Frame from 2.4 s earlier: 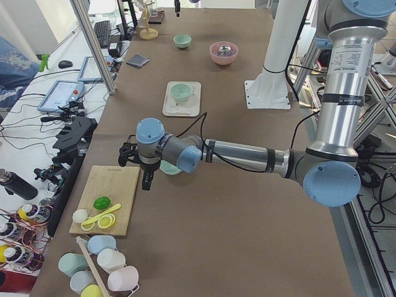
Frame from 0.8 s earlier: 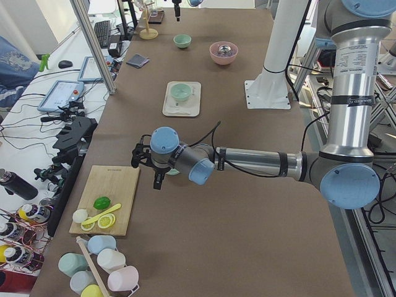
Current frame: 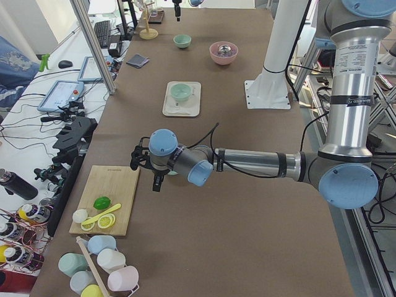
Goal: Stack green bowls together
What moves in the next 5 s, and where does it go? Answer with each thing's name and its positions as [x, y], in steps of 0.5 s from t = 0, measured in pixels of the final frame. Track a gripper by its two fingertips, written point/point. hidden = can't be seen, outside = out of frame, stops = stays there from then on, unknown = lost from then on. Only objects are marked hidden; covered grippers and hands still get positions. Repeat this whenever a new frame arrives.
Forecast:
green bowl: [182, 41] [182, 41] [182, 41] [182, 41] [183, 41] [183, 41] [178, 40] [172, 41] [174, 52] [176, 62] [177, 71]
left gripper: [156, 191]/[157, 188] [159, 188]/[160, 184] [162, 184]/[163, 181] [163, 181]/[164, 178] [162, 180]/[163, 177] [161, 179]/[161, 176] [163, 178]/[163, 174] [166, 176]/[166, 172] [168, 173]/[170, 169] [171, 169]/[173, 166] [166, 155]/[168, 152]
right gripper: [179, 21]/[178, 20] [179, 24]/[178, 23] [179, 27]/[178, 25] [181, 36]/[181, 34] [183, 37]/[183, 36] [185, 38]/[184, 37] [179, 36]/[178, 34] [174, 37]/[174, 35] [177, 47]/[177, 45] [180, 58]/[180, 55] [181, 67]/[182, 65]

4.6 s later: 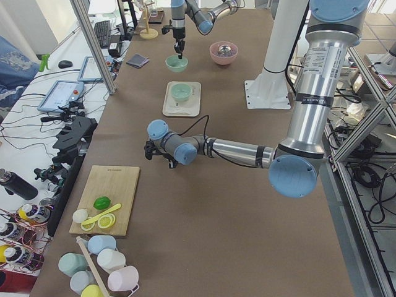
green bowl: [176, 64] [177, 72] [178, 81] [179, 84] [180, 88] [181, 91] [181, 91] hidden hidden hidden hidden
left gripper: [171, 168]/[173, 165] [165, 153]/[167, 150] [160, 137]/[162, 134] [165, 121]/[166, 118] [169, 105]/[171, 102] [174, 88]/[175, 86] [173, 91]/[174, 87] [166, 97]/[167, 92] [160, 109]/[161, 105] [157, 144]/[158, 139] [154, 179]/[155, 174]
right gripper: [180, 59]/[181, 57] [181, 68]/[182, 66] [182, 76]/[183, 74] [177, 64]/[180, 62] [173, 52]/[177, 51] [169, 41]/[174, 40] [169, 37]/[174, 36] [168, 34]/[172, 33] [167, 30]/[172, 29] [170, 26]/[173, 24] [172, 21]/[174, 19]

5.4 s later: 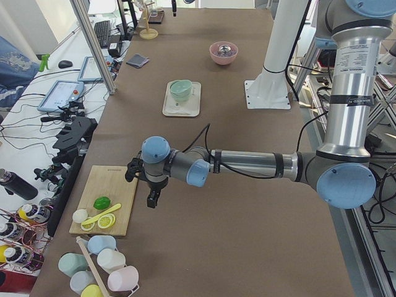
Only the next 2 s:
left gripper: [151, 208]/[153, 202] [154, 212]/[156, 207] [157, 217]/[159, 212] [159, 217]/[161, 213] [161, 217]/[163, 212]

